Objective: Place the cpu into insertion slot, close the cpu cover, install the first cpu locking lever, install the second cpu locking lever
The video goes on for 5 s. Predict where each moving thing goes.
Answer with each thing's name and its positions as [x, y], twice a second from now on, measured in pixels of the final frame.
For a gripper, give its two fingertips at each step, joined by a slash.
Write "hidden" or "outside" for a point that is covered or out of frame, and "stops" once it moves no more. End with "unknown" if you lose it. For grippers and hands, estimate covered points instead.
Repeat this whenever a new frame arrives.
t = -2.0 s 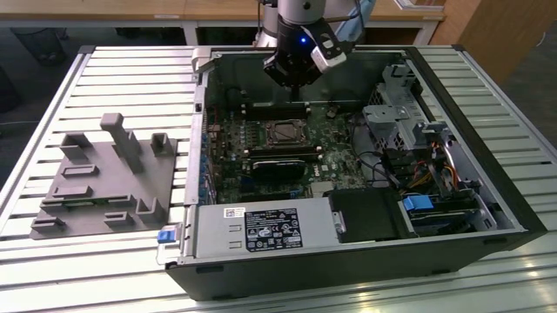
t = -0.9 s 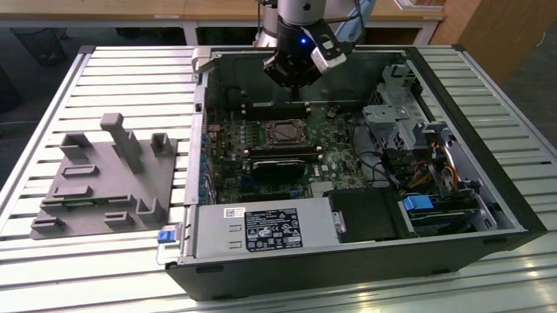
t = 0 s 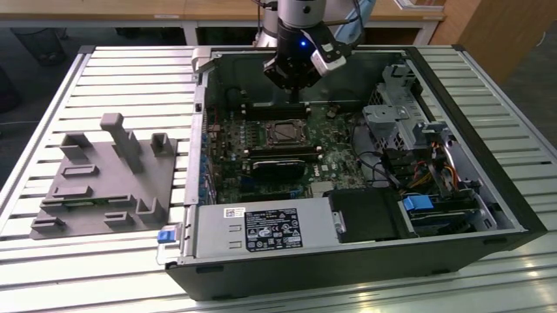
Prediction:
gripper: [298, 115]/[298, 115] [298, 117]/[298, 117] [299, 117]/[298, 117] [299, 118]/[299, 118] [299, 121]/[299, 121] [300, 123]/[300, 123] [301, 125]/[301, 125] [301, 127]/[301, 127] [301, 130]/[301, 130] stops

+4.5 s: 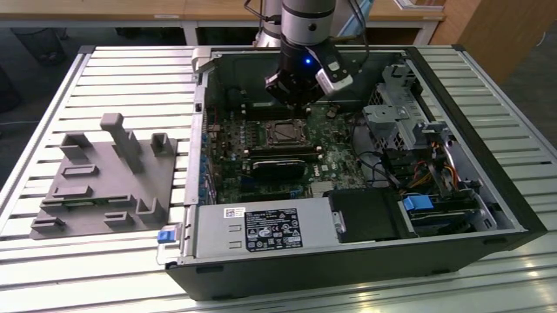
gripper: [301, 132]/[301, 132] [302, 134]/[301, 134] [302, 136]/[302, 136] [303, 137]/[303, 137] [304, 141]/[303, 141] [303, 140]/[303, 140] [303, 143]/[303, 143] [304, 149]/[304, 149] [302, 151]/[302, 151] [296, 153]/[296, 153] [291, 156]/[291, 156]

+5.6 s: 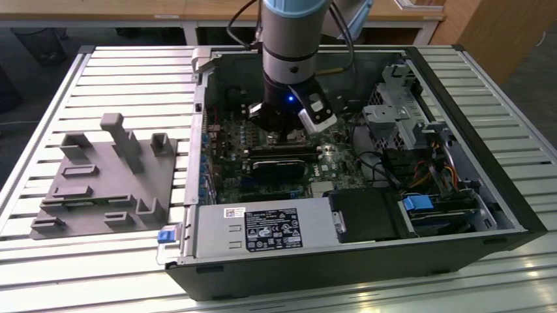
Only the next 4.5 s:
gripper: [289, 158]/[289, 158] [286, 159]/[286, 160] [285, 161]/[285, 161] [284, 161]/[284, 161] [282, 162]/[282, 162] [280, 163]/[280, 163] [278, 163]/[277, 163] stops

